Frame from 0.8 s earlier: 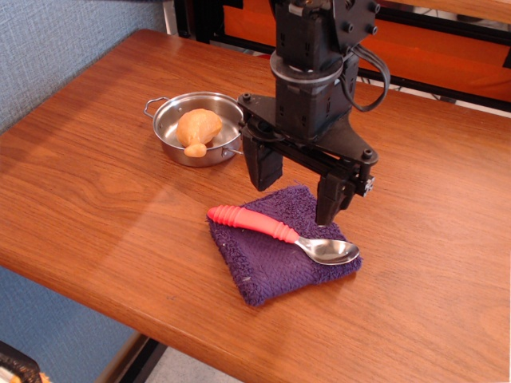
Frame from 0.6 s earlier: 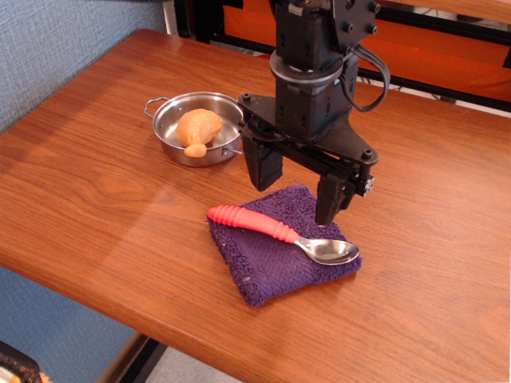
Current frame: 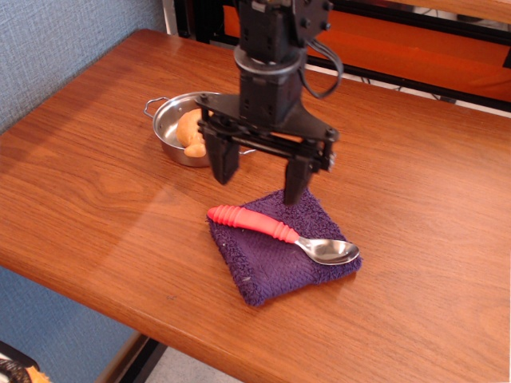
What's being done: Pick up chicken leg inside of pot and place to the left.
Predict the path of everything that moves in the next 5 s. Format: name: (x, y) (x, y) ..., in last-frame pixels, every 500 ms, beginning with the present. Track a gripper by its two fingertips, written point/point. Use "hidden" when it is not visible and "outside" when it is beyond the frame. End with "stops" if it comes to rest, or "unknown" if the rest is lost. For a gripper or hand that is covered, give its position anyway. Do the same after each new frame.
toy chicken leg: (198, 131) (198, 131) (198, 131) (198, 131) (198, 131) (198, 131) (196, 128) (193, 106) (157, 103) (103, 115) (73, 129)
black robot gripper: (223, 183)/(290, 203) (175, 147)/(242, 158) (170, 149)/(233, 157) (167, 151)/(226, 157) (165, 156)/(222, 162) (161, 158)/(218, 164) (178, 163)/(208, 164) (176, 142)/(206, 144) (139, 141)/(171, 142) (75, 158)/(105, 161) (33, 175)/(58, 180)

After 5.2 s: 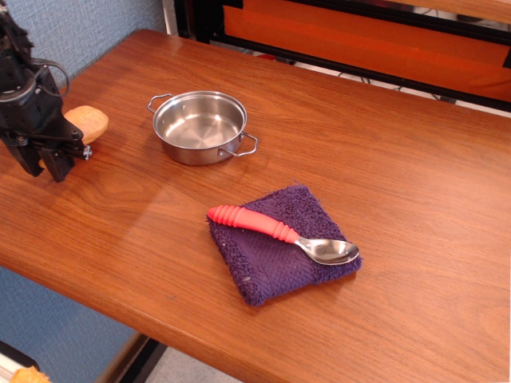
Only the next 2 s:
black robot gripper: (36, 176)/(59, 181) (31, 179)/(64, 188) (50, 170)/(98, 182) (112, 141)/(166, 155) (149, 124)/(208, 139)

